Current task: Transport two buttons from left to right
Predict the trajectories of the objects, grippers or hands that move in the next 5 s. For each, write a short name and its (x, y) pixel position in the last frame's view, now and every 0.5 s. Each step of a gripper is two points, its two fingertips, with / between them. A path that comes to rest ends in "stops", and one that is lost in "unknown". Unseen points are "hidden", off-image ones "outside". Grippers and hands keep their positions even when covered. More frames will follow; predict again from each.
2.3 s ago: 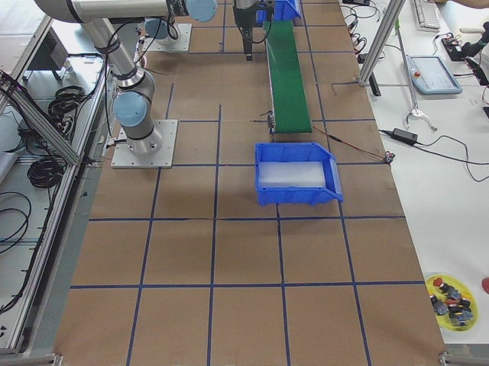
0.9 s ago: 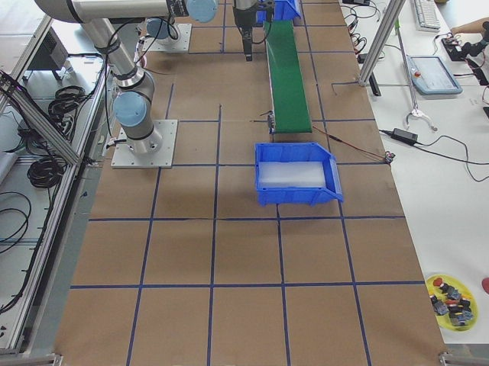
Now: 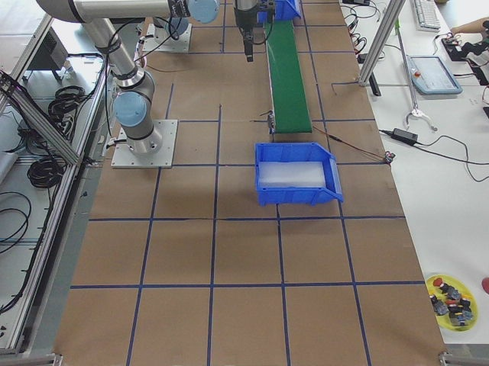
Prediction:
robot's left gripper: outside outside outside (258, 0)/(259, 7) (257, 8)/(257, 15) (257, 10)/(257, 15) (260, 4)/(260, 7) outside outside outside (283, 12)/(282, 16)

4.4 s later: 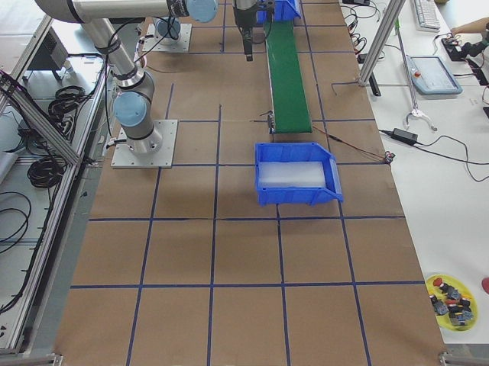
yellow-capped push button: hidden (284, 10) (284, 22) (283, 31) (283, 34) (283, 36) (283, 38) (284, 40) (284, 43) (284, 46) (285, 48)
robot's left gripper: outside (283, 10)/(282, 14) (282, 27)/(282, 31) (281, 33)/(280, 38) (282, 26)/(281, 34) (280, 5)/(279, 14) outside/(274, 3) outside outside outside outside

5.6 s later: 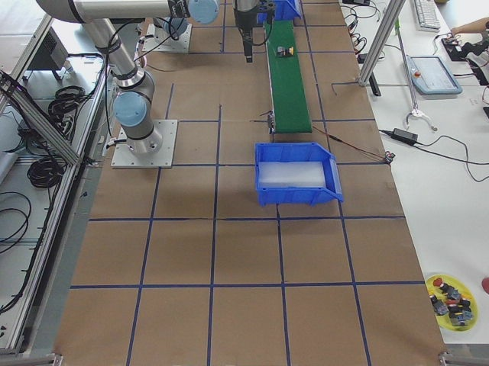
yellow-capped push button: (285, 51) (285, 54) (286, 57) (287, 60) (287, 62) (287, 65) (288, 68) (288, 71) (289, 74) (289, 78) (290, 81)
robot's left gripper: outside outside outside/(280, 7) (277, 5)/(277, 12) (275, 9)/(275, 15) (275, 10)/(275, 13) outside/(274, 1) outside outside outside (278, 3)/(279, 7)

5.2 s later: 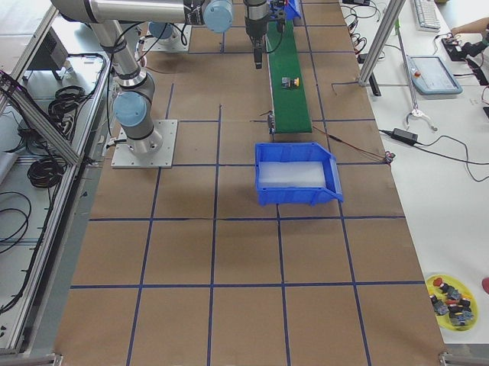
yellow-capped push button: (290, 82) (291, 86) (291, 89) (292, 92) (293, 96) (293, 99) (295, 100) (302, 98) (305, 104) (299, 131) (294, 159)
robot's left gripper: (278, 6)/(279, 10) (278, 22)/(279, 26) (278, 29)/(279, 33) (277, 12)/(280, 21) outside/(273, 5) outside/(268, 0) stops
robot's right gripper: (259, 55)/(259, 69) (273, 62)/(273, 77) (288, 73)/(288, 88) (299, 79)/(299, 94) (297, 88)/(297, 103) (293, 94)/(293, 109) (291, 102)/(291, 108) (298, 98)/(298, 105) (307, 104)/(306, 112) (302, 140)/(303, 148) (290, 161)/(291, 169)

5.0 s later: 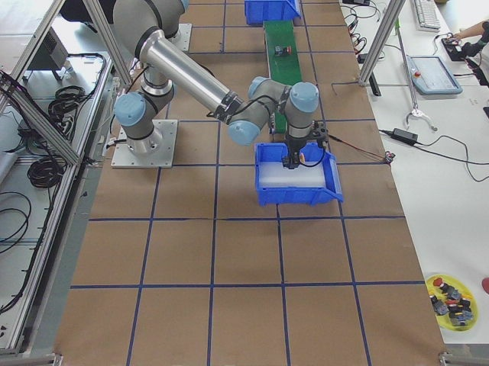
yellow-capped push button: (293, 160) (289, 165) (284, 170) (280, 175) stops
red-capped push button: (283, 50) (283, 53) (283, 56) (283, 59) hidden hidden hidden hidden (287, 73) (287, 77) (287, 80)
robot's right gripper: (289, 161)/(290, 170) (282, 172)/(282, 181) (278, 174)/(278, 183) (279, 166)/(280, 185) (288, 157)/(290, 176) (310, 132)/(315, 151) (310, 96)/(313, 113) (299, 72)/(299, 87) (288, 60)/(288, 74) (286, 65)/(285, 78) (287, 71)/(287, 84)

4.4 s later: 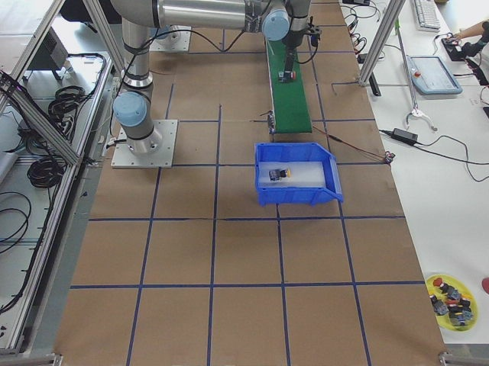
red-capped push button: (287, 76) (287, 79) (288, 83) (288, 86) (289, 89) (289, 92) (290, 96) (291, 100) (291, 103) (299, 108) (307, 112)
robot's right gripper: (286, 65)/(286, 78) (286, 71)/(286, 84) (293, 73)/(292, 86) (291, 76)/(291, 90) (286, 78)/(287, 92) (286, 82)/(287, 96) (290, 88)/(292, 102) (288, 93)/(290, 107) (285, 100)/(286, 110) (291, 103)/(291, 109) (304, 118)/(306, 126)

